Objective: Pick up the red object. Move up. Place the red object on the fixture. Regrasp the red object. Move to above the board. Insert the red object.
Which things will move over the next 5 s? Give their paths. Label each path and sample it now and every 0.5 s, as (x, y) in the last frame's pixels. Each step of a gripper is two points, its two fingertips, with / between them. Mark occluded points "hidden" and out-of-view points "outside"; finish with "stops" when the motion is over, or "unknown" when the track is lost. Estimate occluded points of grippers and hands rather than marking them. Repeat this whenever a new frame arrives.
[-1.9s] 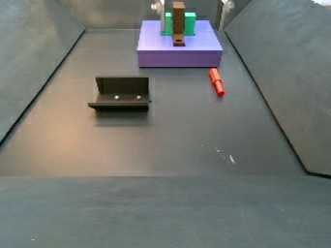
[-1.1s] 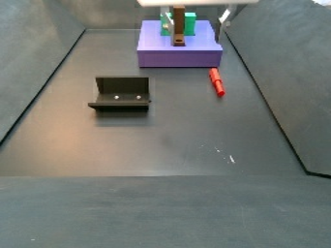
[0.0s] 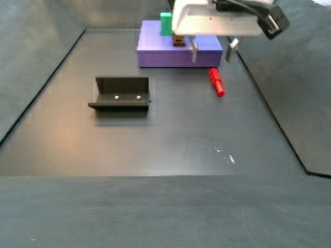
red peg: (217, 82) (217, 82) (217, 82) (217, 82) (217, 82) (217, 82) (223, 82) (222, 81) (219, 79) (220, 67) (213, 62)
gripper: (194, 60)/(225, 61) (201, 72)/(231, 72) (200, 73)/(230, 73) (200, 73)/(230, 74) (201, 74)/(231, 75) (201, 76)/(231, 76) (211, 75)/(224, 76) (211, 74)/(224, 74) (208, 73)/(221, 73) (206, 63)/(220, 64) (203, 55)/(218, 56)

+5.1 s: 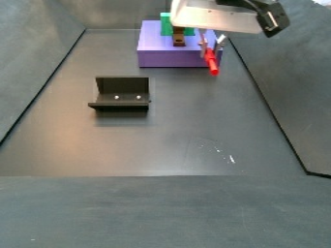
red peg: (211, 61) (191, 50) (171, 46) (154, 52) (141, 61) (129, 71) (120, 78) (119, 79) stops
gripper: (199, 55)/(214, 56) (178, 41)/(194, 43) (160, 36)/(176, 37) (143, 42)/(160, 44) (131, 44)/(148, 46) (120, 55)/(137, 57) (113, 65)/(129, 67) (113, 66)/(130, 68) (109, 66)/(126, 68) (97, 65)/(134, 69) (91, 61)/(129, 66)

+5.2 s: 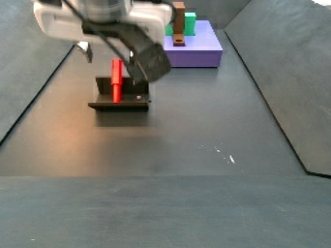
gripper: (89, 58)/(128, 63) (84, 58)/(125, 65) (84, 60)/(124, 66) (89, 57)/(129, 63) (93, 51)/(132, 57) (94, 51)/(133, 57) (90, 56)/(130, 62) (92, 60)/(130, 66) (94, 64)/(132, 70) (96, 66)/(133, 72) (107, 68)/(124, 71)

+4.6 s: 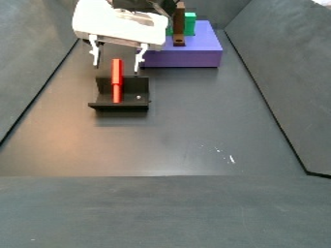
red peg: (117, 80) (115, 80) (115, 79) (113, 76) (101, 34) (92, 1) hidden hidden hidden hidden hidden
gripper: (96, 66)/(133, 72) (107, 68)/(124, 71) (107, 67)/(124, 69) (105, 64)/(121, 66) (97, 37)/(115, 40) outside outside outside outside outside outside

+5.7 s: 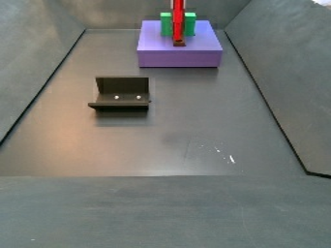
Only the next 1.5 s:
red peg: (178, 18) (179, 21) (179, 26) (177, 32)
gripper: (169, 6)/(183, 7) (171, 9)/(185, 9) (169, 20)/(183, 19) (170, 22)/(183, 22)

